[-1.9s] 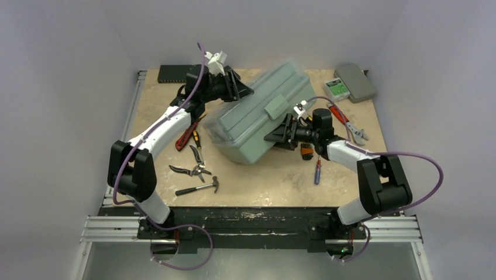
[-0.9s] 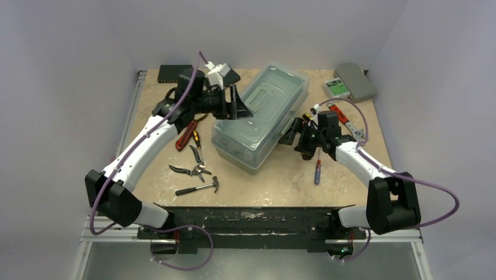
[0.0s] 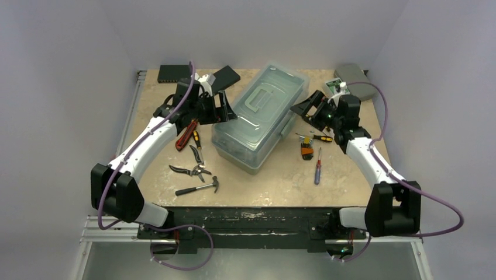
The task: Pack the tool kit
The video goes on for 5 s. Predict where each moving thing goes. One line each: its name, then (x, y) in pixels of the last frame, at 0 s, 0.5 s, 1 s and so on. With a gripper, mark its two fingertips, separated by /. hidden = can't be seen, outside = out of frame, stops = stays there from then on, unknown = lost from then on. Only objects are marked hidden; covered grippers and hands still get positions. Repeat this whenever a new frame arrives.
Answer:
robot's left gripper: (220, 119)/(236, 117) (229, 123)/(243, 121) (229, 127)/(243, 126) (224, 122)/(239, 119) (223, 119)/(238, 116) (218, 114)/(234, 111) (216, 111)/(233, 109) (223, 113)/(239, 110) (227, 114)/(241, 112) stops
robot's right gripper: (292, 108)/(303, 118) (278, 97)/(291, 106) (284, 94)/(296, 103) (292, 120)/(304, 130) (278, 131)/(292, 137) (295, 114)/(308, 123) (290, 111)/(297, 121) (286, 116)/(288, 127) (284, 113)/(282, 123) (286, 111)/(284, 120) (287, 115)/(287, 125)

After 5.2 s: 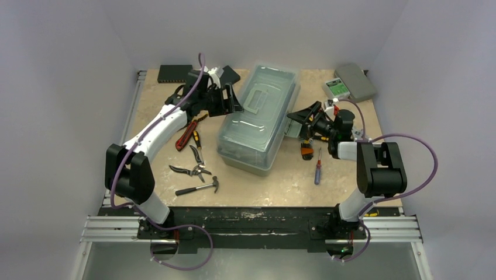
robot's left gripper: (229, 112)/(242, 110) (228, 113)/(242, 110) (217, 115)/(234, 114) (226, 122)/(240, 122) (236, 125)/(250, 127) (228, 128)/(244, 129) (216, 123)/(233, 121) (224, 115)/(242, 111) (230, 105)/(247, 101) (237, 103)/(249, 99) (238, 99)/(243, 97)
robot's right gripper: (288, 115)/(290, 127) (299, 120)/(307, 133) (310, 114)/(323, 126) (290, 107)/(307, 114) (290, 111)/(308, 118) (290, 111)/(308, 118) (292, 106)/(310, 113) stops

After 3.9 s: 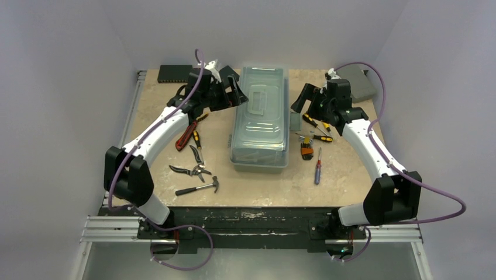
robot's left gripper: (229, 103)/(247, 99) (235, 103)/(250, 99) (238, 99)/(244, 97) (237, 100)/(241, 98) (233, 109)/(246, 102) (234, 108)/(249, 102) (234, 108)/(249, 102) (235, 108)/(250, 101) (240, 105)/(248, 101) (239, 104)/(245, 101) (232, 110)/(243, 103)
robot's right gripper: (292, 106)/(311, 113) (291, 107)/(309, 114) (290, 107)/(308, 114) (289, 105)/(307, 112) (275, 102)/(290, 109) (275, 106)/(291, 112) (272, 106)/(284, 108) (269, 101)/(281, 103) (259, 96)/(278, 100) (295, 106)/(310, 114) (301, 119)/(301, 119)

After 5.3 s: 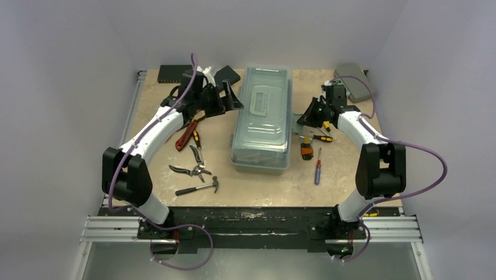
robot's left gripper: (226, 112)/(243, 106) (230, 100)/(252, 100) (225, 99)/(246, 98) (211, 104)/(231, 100) (210, 106)/(229, 101) (206, 106)/(226, 101) (212, 107)/(230, 103) (226, 106)/(241, 101) (236, 104)/(249, 99) (243, 101)/(252, 98) (250, 103)/(256, 101)
robot's right gripper: (298, 121)/(298, 121) (297, 119)/(297, 119) (285, 93)/(294, 96) (248, 92)/(268, 98) (238, 93)/(259, 99) (235, 91)/(253, 99) (243, 88)/(253, 98) (244, 88)/(251, 98) stops

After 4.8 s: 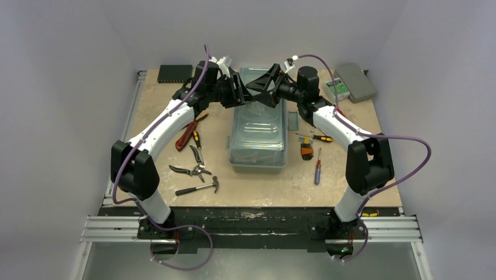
green toolbox with clear lid: (260, 118) (258, 118) (257, 118) (256, 117) (255, 114) (255, 115) (254, 115) (252, 114) (252, 113) (248, 113) (248, 114)
robot's left gripper: (246, 102)/(254, 99) (255, 101)/(255, 100) (255, 100)/(255, 99) (252, 97)/(252, 96) (243, 91)/(244, 91) (245, 92)/(246, 92) (243, 92)/(244, 91) (224, 88)/(225, 88) (212, 91)/(212, 90) (200, 99)/(200, 98) (186, 115)/(191, 103)
robot's right gripper: (246, 87)/(252, 97) (249, 87)/(255, 98) (275, 82)/(286, 91) (285, 95)/(297, 105) (287, 103)/(302, 111) (287, 110)/(300, 116) (287, 103)/(297, 108) (289, 107)/(290, 107) (292, 106)/(293, 107) (297, 106)/(297, 106) (302, 105)/(302, 105)

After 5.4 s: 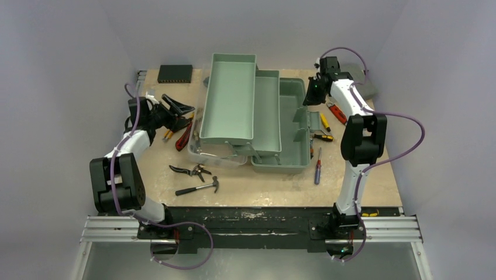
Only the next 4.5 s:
robot's left gripper: (189, 120)/(193, 109) (200, 125)/(204, 115) (175, 125)/(188, 111) (162, 139)/(175, 122) (168, 150)/(181, 134) (167, 157)/(180, 144) (171, 137)/(186, 131) (183, 140)/(190, 139) (184, 142)/(184, 142) (187, 143)/(187, 143)
robot's right gripper: (306, 103)/(306, 103) (312, 100)/(313, 100) (307, 95)/(320, 100) (312, 87)/(331, 96) (315, 117)/(333, 126) (320, 129)/(337, 139) stops

